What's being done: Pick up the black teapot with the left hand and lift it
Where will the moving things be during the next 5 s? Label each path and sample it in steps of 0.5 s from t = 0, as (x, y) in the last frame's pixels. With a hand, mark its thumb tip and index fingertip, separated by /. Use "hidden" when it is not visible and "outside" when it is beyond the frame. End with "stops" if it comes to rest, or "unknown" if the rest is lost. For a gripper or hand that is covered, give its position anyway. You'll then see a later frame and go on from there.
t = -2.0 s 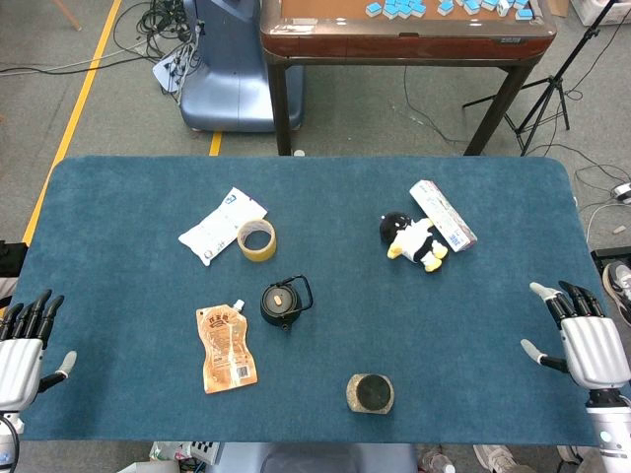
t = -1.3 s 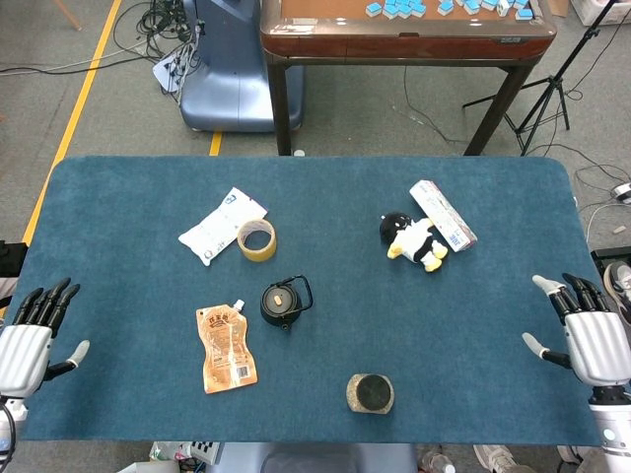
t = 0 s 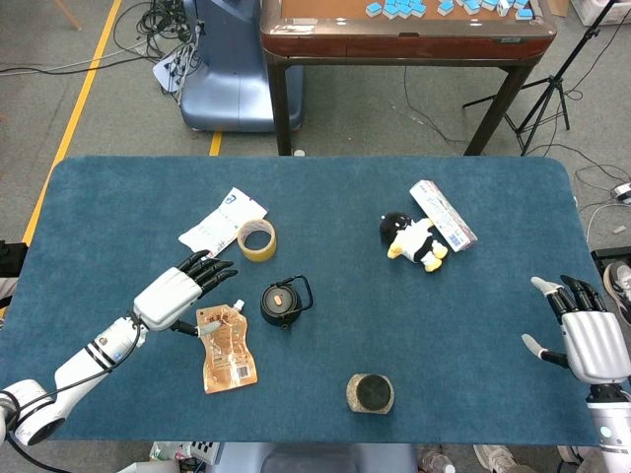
black teapot: (283, 304) (283, 304) (283, 304) (283, 304) (283, 304) (278, 304) (263, 306) (246, 306) (235, 306) stops
orange spouted pouch: (227, 348) (227, 348) (227, 348) (227, 348) (227, 348) (227, 348) (225, 351) (222, 355) (218, 357) stops
left robot hand: (219, 323)/(237, 272) (252, 322)/(271, 271) (282, 322)/(299, 277) (308, 327)/(323, 285) (312, 328)/(323, 291) (303, 331)/(310, 298) (285, 331)/(289, 297) (262, 327)/(265, 290) (243, 332)/(245, 294) (229, 327)/(227, 291) (215, 310)/(206, 281)
right robot hand: (524, 335)/(532, 279) (522, 335)/(529, 278) (524, 336)/(533, 280) (528, 340)/(538, 284) (534, 343)/(545, 287) (535, 345)/(546, 288) (531, 345)/(542, 288) (526, 344)/(535, 287) (525, 344)/(534, 287) (527, 346)/(538, 289) (530, 347)/(541, 290)

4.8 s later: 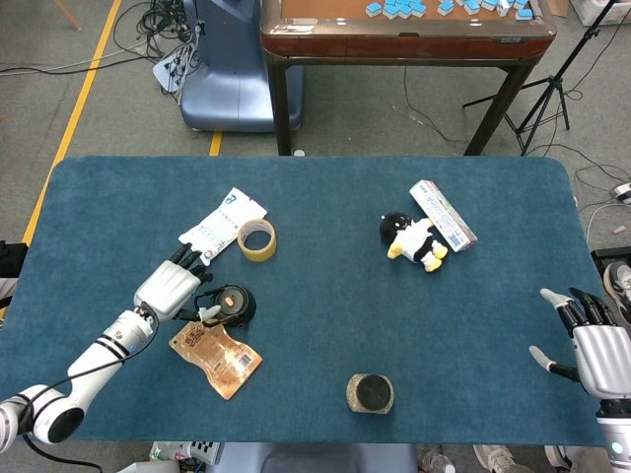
black teapot: (233, 306) (233, 306) (244, 311) (244, 313) (244, 313) (244, 313) (244, 314) (244, 316) (244, 318) stops
left robot hand: (219, 308)/(211, 278) (210, 312)/(198, 286) (225, 329)/(214, 303) (223, 332)/(212, 304) (233, 346)/(223, 313) (241, 356)/(231, 321) (247, 360)/(237, 325) (250, 362)/(240, 329) (253, 365)/(242, 334) (256, 369)/(245, 337) (259, 369)/(246, 339)
right robot hand: (530, 347)/(541, 290) (530, 348)/(540, 291) (532, 349)/(543, 293) (532, 349)/(542, 293) (533, 350)/(544, 294) (535, 352)/(547, 296) (538, 352)/(549, 296) (538, 352)/(550, 296) stops

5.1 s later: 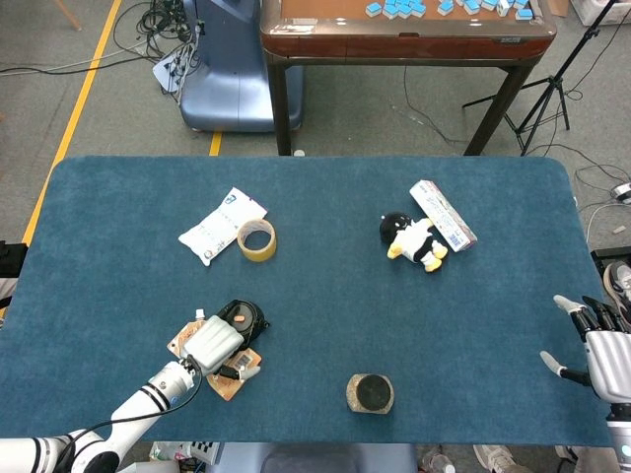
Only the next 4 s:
black teapot: (243, 322) (244, 321) (243, 322) (218, 318) (200, 312) (188, 306) (177, 301) (184, 307) (187, 310)
left robot hand: (259, 369)/(246, 339) (266, 355)/(250, 326) (264, 338)/(243, 317) (244, 314)/(221, 303) (221, 300)/(200, 295) (205, 294)/(186, 292) stops

